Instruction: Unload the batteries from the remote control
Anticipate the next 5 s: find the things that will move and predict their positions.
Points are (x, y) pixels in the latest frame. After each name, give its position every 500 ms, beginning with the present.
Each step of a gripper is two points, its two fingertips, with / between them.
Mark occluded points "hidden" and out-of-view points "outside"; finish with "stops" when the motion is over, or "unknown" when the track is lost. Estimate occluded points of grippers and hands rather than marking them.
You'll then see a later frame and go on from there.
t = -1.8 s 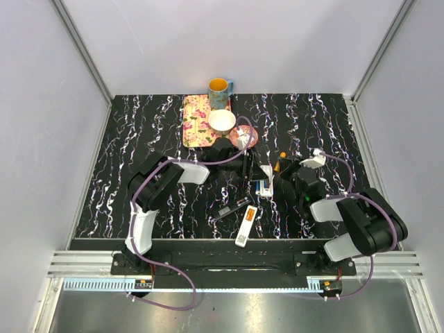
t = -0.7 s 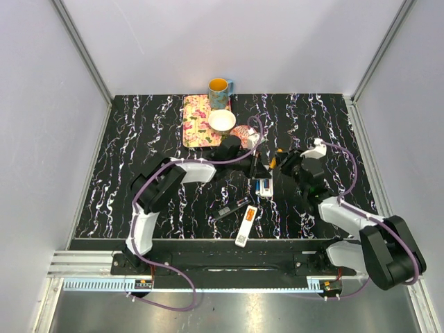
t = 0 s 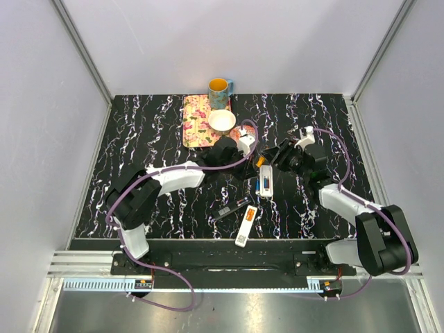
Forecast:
orange-handled screwdriver: (260, 162) (260, 162) (267, 159) (276, 160) (280, 167) (281, 171) (279, 172) (277, 174) stops
robot's left gripper: (256, 174)/(256, 174) (256, 174)/(256, 174) (250, 172)/(262, 181) (251, 163)/(260, 165) (256, 171)/(263, 171) (258, 178)/(265, 179) (258, 180)/(264, 181) stops
robot's right gripper: (261, 152)/(268, 156) (263, 153)/(265, 155) (265, 154)/(266, 154) (285, 151)/(286, 152) (288, 160)/(288, 160) (290, 163)/(291, 164) (286, 166)/(287, 166) (284, 167)/(285, 168) stops

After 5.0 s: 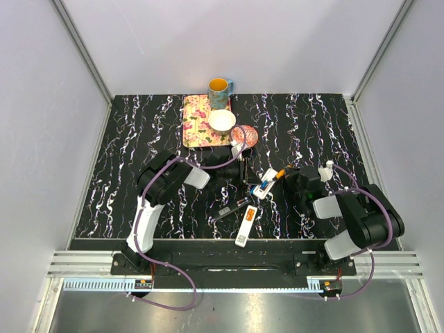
orange-handled screwdriver: (278, 176) (278, 175) (278, 170) (275, 164) (270, 162) (266, 161) (267, 163) (272, 164) (284, 163) (286, 168) (288, 172)
robot's left gripper: (260, 183)/(262, 183) (260, 187)/(264, 186) (251, 180)/(259, 179) (256, 166)/(265, 170) (271, 172)/(273, 173) (265, 173)/(266, 174) (267, 173)/(268, 174) (265, 172)/(268, 176) (249, 170)/(257, 175) (254, 189)/(261, 191) (262, 193)/(268, 196)
robot's right gripper: (287, 169)/(287, 170) (283, 169)/(284, 170) (285, 166)/(286, 166) (281, 155)/(281, 155) (276, 153)/(276, 154) (264, 153)/(278, 158) (267, 151)/(272, 154) (271, 154)/(271, 155) (292, 153)/(292, 153) (297, 162)/(298, 162) (296, 164)/(297, 164)

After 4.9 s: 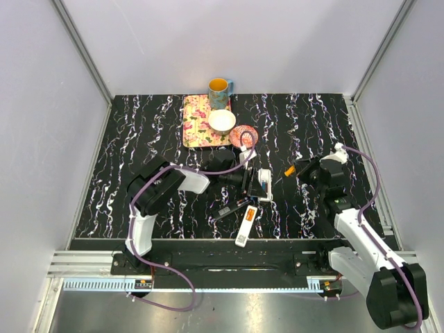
orange-handled screwdriver: (289, 172) (286, 171) (280, 170) (277, 170) (273, 172) (274, 173) (274, 173) (271, 177) (269, 177) (267, 173) (267, 169)
wide white remote control: (265, 185) (266, 185) (265, 185) (265, 185) (266, 185) (266, 185) (267, 185) (268, 192) (268, 195) stops
blue battery: (264, 187) (265, 187) (264, 187) (265, 187) (265, 187) (266, 187) (266, 187) (263, 193) (260, 193) (259, 187) (258, 172)
robot's left gripper: (261, 193)/(267, 196) (265, 193)/(272, 196) (259, 188)/(262, 189) (260, 191)/(260, 191) (260, 192)/(260, 192) (260, 192)/(260, 192) (260, 192)/(260, 192) (261, 189)/(261, 189) (258, 186)/(262, 187) (253, 177)/(260, 180) (248, 183)/(256, 186)
robot's right gripper: (296, 163)/(297, 164) (294, 162)/(295, 163) (286, 160)/(287, 160) (281, 161)/(282, 162) (277, 163)/(277, 163) (277, 163)/(278, 164) (277, 165)/(278, 165) (273, 170)/(274, 170) (271, 169)/(272, 170) (269, 164)/(270, 165) (269, 163)/(270, 164)

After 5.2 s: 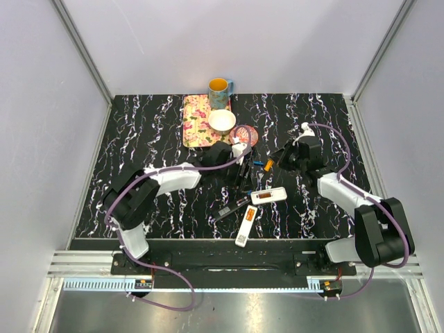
orange-handled screwdriver: (268, 166) (269, 169) (269, 169) (269, 169) (267, 173) (261, 171) (254, 166) (247, 166) stops
robot's left gripper: (243, 182)/(254, 189) (221, 195)/(234, 206) (226, 202)/(236, 211) (227, 202)/(235, 208) (222, 204)/(229, 209) (214, 198)/(230, 209) (210, 202)/(225, 211) (217, 204)/(226, 209) (222, 199)/(229, 204) (220, 191)/(233, 201) (223, 199)/(231, 206)
robot's right gripper: (271, 157)/(272, 158) (272, 160)/(272, 161) (270, 161)/(271, 161) (271, 159)/(272, 159) (268, 164)/(269, 164) (262, 163)/(262, 163) (251, 152)/(252, 152) (247, 159)/(248, 159) (248, 156)/(249, 156) (249, 154)/(250, 154) (246, 157)/(247, 157)

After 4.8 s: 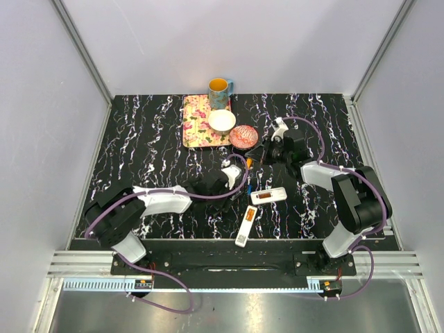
orange-handled screwdriver: (248, 164) (246, 168) (242, 172) (242, 171) (242, 172) (242, 172) (243, 172) (243, 173) (242, 178) (246, 173) (250, 167)
robot's right gripper: (248, 155)/(249, 155) (246, 160)/(247, 160) (242, 162)/(243, 162) (243, 162)/(244, 161) (242, 163)/(243, 163) (242, 163)/(243, 163) (242, 163)/(242, 163) (243, 161)/(243, 161) (243, 170)/(243, 170) (249, 165)/(250, 165) (253, 157)/(254, 157)

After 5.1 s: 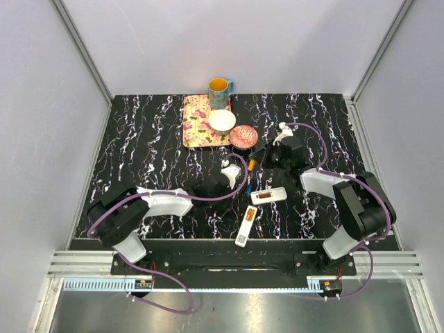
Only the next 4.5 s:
orange-handled screwdriver: (250, 166) (250, 166) (247, 166) (248, 166) (247, 165) (246, 164) (242, 167) (240, 168) (243, 166) (246, 164)
black remote control: (228, 203) (229, 203) (230, 200) (232, 196) (233, 195) (234, 194) (234, 194) (235, 194) (237, 195) (240, 195)
robot's left gripper: (226, 197)/(234, 202) (227, 197)/(235, 201) (229, 194)/(236, 198) (228, 190)/(236, 194) (220, 195)/(232, 201) (224, 198)/(232, 202) (226, 197)/(234, 202) (227, 196)/(236, 201) (232, 198)/(243, 205) (226, 195)/(231, 197)
robot's right gripper: (253, 156)/(254, 156) (252, 157)/(253, 157) (247, 157)/(248, 157) (250, 156)/(251, 156) (248, 156)/(249, 156) (249, 154)/(250, 154) (243, 159)/(244, 159) (241, 160)/(242, 160) (245, 154)/(245, 154) (249, 154)/(250, 154)

